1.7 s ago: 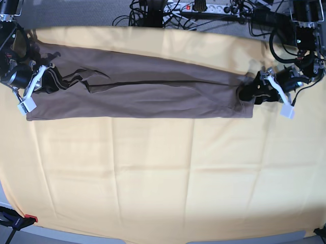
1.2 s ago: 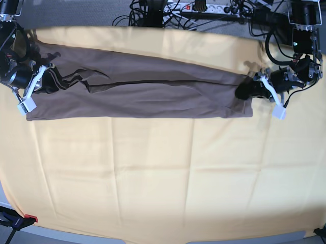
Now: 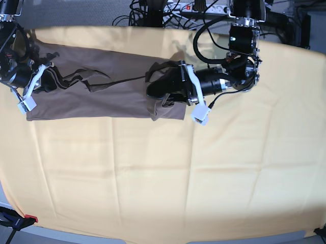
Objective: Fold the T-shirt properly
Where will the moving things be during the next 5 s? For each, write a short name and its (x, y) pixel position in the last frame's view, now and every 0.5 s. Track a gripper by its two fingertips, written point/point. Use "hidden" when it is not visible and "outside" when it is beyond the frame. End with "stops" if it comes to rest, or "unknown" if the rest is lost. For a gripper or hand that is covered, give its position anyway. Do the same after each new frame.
grey-brown T-shirt: (102, 84) (102, 84) (102, 84) (102, 84) (99, 83) (91, 82) (96, 84) (115, 88) (125, 88) (127, 87) (130, 86)
robot's left gripper: (152, 95)/(151, 93) (146, 101)/(137, 88) (164, 105)/(164, 104) (197, 106)/(197, 106) (201, 106)/(201, 106) (211, 107)/(211, 106) (217, 106)/(217, 106) stops
robot's right gripper: (57, 92)/(57, 93) (58, 92)/(56, 94) (30, 116)/(18, 120) (36, 89)/(28, 86) (52, 84)/(50, 84) (27, 90)/(26, 90) (60, 95)/(59, 95) (141, 100)/(140, 101) (187, 78)/(174, 99) (136, 92)/(117, 110) (128, 100)/(113, 112)

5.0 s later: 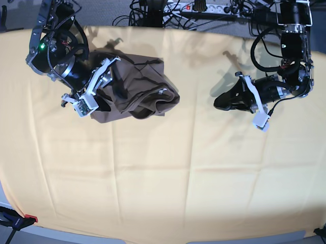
grey-brown T-shirt: (130, 86) (130, 86) (130, 85) (131, 81) (132, 81) (132, 81) (133, 81) (136, 83) (137, 83) stops
robot's left gripper: (216, 105)/(216, 104) (216, 104)/(216, 104) (216, 104)/(216, 104) (216, 104)/(215, 104) (199, 91)/(199, 91) (182, 96)/(175, 74) (173, 113)/(173, 113) (193, 136)/(187, 126) (165, 110)/(165, 109) (154, 63)/(154, 63) (149, 48)/(149, 48)
robot's right gripper: (128, 100)/(113, 112) (137, 98)/(136, 99) (156, 65)/(156, 66) (187, 37)/(180, 62) (144, 92)/(128, 110) (118, 95)/(100, 109) (116, 97)/(102, 108) (116, 97)/(102, 108) (104, 113)/(104, 113) (108, 122)/(108, 122) (118, 125)/(118, 125)

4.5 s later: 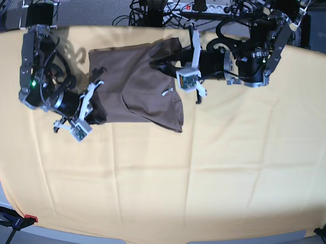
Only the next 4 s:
grey-brown T-shirt: (138, 83) (138, 84) (137, 87) (139, 93) (141, 97) stops
robot's left gripper: (154, 63)/(154, 63) (149, 48)/(149, 48) (159, 61)/(159, 61) (171, 108)/(171, 108) (172, 130)/(172, 129) (205, 125)/(205, 124) (228, 37)/(228, 37) outside outside
robot's right gripper: (108, 122)/(108, 122) (118, 125)/(118, 125) (117, 121)/(116, 121) (117, 87)/(117, 88) (78, 93)/(78, 93) (74, 71)/(74, 72) (68, 20)/(67, 21) outside outside

